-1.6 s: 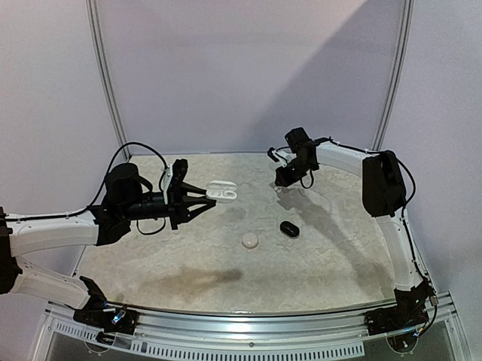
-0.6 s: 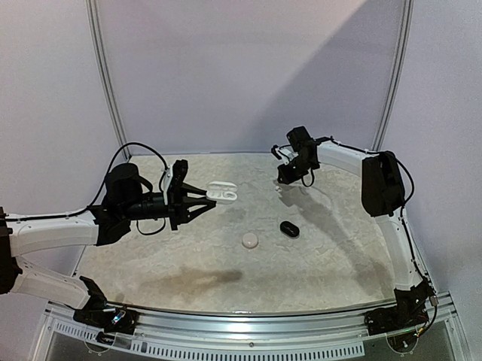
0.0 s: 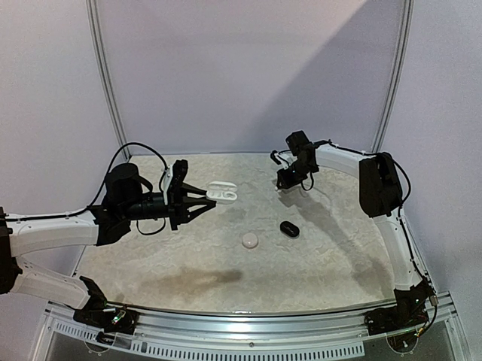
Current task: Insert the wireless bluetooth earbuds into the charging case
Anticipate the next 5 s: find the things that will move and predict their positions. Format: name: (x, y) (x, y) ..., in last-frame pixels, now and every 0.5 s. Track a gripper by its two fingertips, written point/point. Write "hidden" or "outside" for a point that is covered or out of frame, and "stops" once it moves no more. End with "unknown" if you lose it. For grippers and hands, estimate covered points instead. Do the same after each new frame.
white charging case: (221, 193) (221, 193) (221, 193) (220, 188) (219, 182) hidden hidden hidden hidden hidden (218, 189)
white earbud: (277, 189) (279, 184) (280, 178) hidden hidden hidden hidden hidden hidden hidden hidden
robot's left gripper: (213, 197)/(214, 203) (213, 197)/(214, 203) (213, 197)/(214, 203) (212, 192)/(214, 199) (210, 187)/(212, 192) (209, 183)/(211, 188) (208, 185)/(211, 190) (208, 184)/(210, 189) (208, 185)/(210, 190) (207, 188)/(210, 193) (206, 191)/(209, 196)
robot's right gripper: (278, 186)/(282, 185) (278, 187)/(278, 187) (280, 182)/(280, 182) (234, 129)/(234, 129) (206, 164)/(206, 164) (208, 169)/(208, 169) (210, 173)/(210, 173) (211, 175)/(211, 175) (210, 181)/(211, 176) (207, 182)/(207, 179) (209, 187)/(209, 183)

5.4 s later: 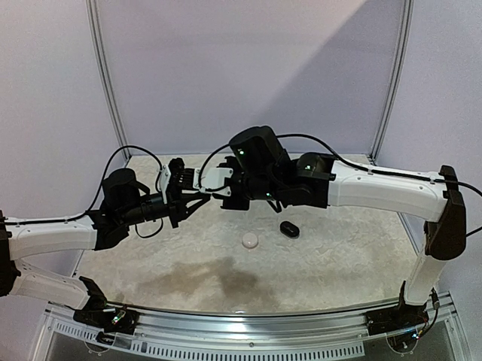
white earbud: hidden hidden (208, 196) (209, 197) (209, 190) (216, 189) (261, 200) (306, 210) (327, 215) stops
robot's right gripper: (210, 188)/(211, 180) (211, 188)/(211, 182) (214, 195)/(214, 192) (214, 195)/(214, 194) (213, 185)/(213, 185) (216, 178)/(216, 178) (275, 146)/(275, 146) (331, 197)/(331, 197) (332, 214)/(332, 214) (328, 213)/(330, 217) (329, 173)/(337, 177)

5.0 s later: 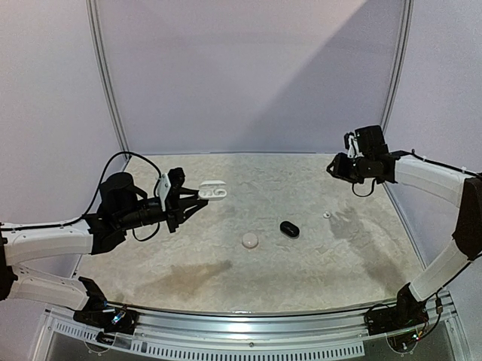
robot's right gripper: (328, 170)/(337, 173) (327, 216)/(327, 206) (330, 219)/(328, 215) (332, 217)/(330, 213) (329, 212)/(327, 208) (327, 209)/(325, 206) (317, 209)/(317, 208) (329, 223)/(328, 222) (325, 236)/(324, 235) (321, 242)/(319, 239) (322, 242)/(320, 239)

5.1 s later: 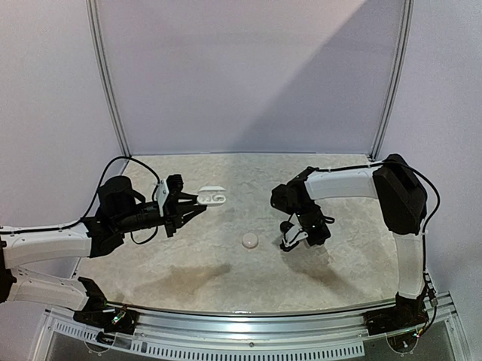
white charging case: (212, 196) (212, 197) (212, 198) (213, 198) (219, 198) (225, 199) stops
white earbud: hidden hidden hidden hidden hidden (222, 175) (219, 192) (218, 197) (218, 197) stops
robot's left gripper: (202, 199)/(205, 206) (202, 200)/(205, 207) (203, 201)/(205, 207) (203, 201)/(206, 208) (209, 204)/(211, 212) (216, 202)/(218, 209) stops
robot's right gripper: (322, 243)/(320, 239) (323, 241)/(322, 238) (322, 239)/(322, 238) (317, 232)/(317, 232) (285, 167)/(285, 167) (223, 186)/(224, 185) (224, 198)/(224, 197) (225, 199)/(225, 196) (224, 200)/(224, 197) (226, 200)/(226, 197) (228, 201)/(228, 200)

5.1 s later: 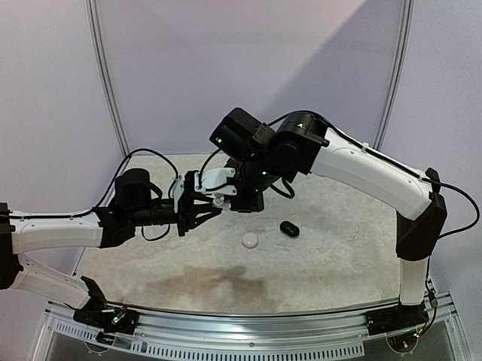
white charging case: (227, 200) (227, 201) (227, 201) (226, 199) (226, 198) (225, 200) (224, 201) (224, 202) (235, 188) (251, 195) (257, 217)
robot's left gripper: (218, 204)/(220, 210) (218, 205)/(220, 211) (218, 205)/(220, 212) (218, 204)/(220, 210) (217, 201)/(219, 208) (216, 204)/(218, 211) (215, 200)/(217, 207) (215, 202)/(218, 208) (210, 191)/(220, 218) (207, 188)/(220, 217) (205, 186)/(219, 214)
robot's right gripper: (228, 201)/(228, 199) (225, 202)/(225, 200) (222, 207)/(221, 197) (220, 207)/(219, 196) (227, 155)/(232, 143) (227, 198)/(231, 186) (242, 214)/(250, 177) (225, 213)/(228, 191) (231, 200)/(233, 194) (255, 208)/(259, 206) (255, 224)/(259, 222)

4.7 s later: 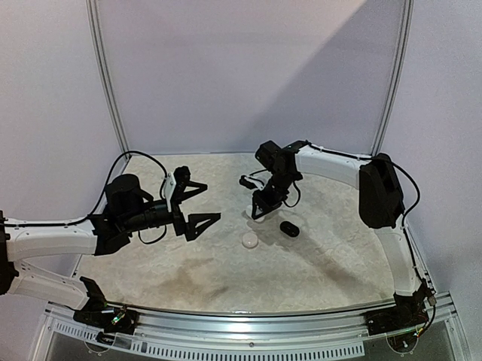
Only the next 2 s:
robot's left gripper: (206, 188)/(220, 216) (204, 187)/(219, 215) (193, 183)/(213, 206) (129, 180)/(157, 185) (102, 197)/(129, 197)
robot's right gripper: (255, 217)/(259, 215) (255, 226)/(263, 222) (257, 198)/(277, 188) (359, 169)/(383, 176) (379, 194)/(404, 204)

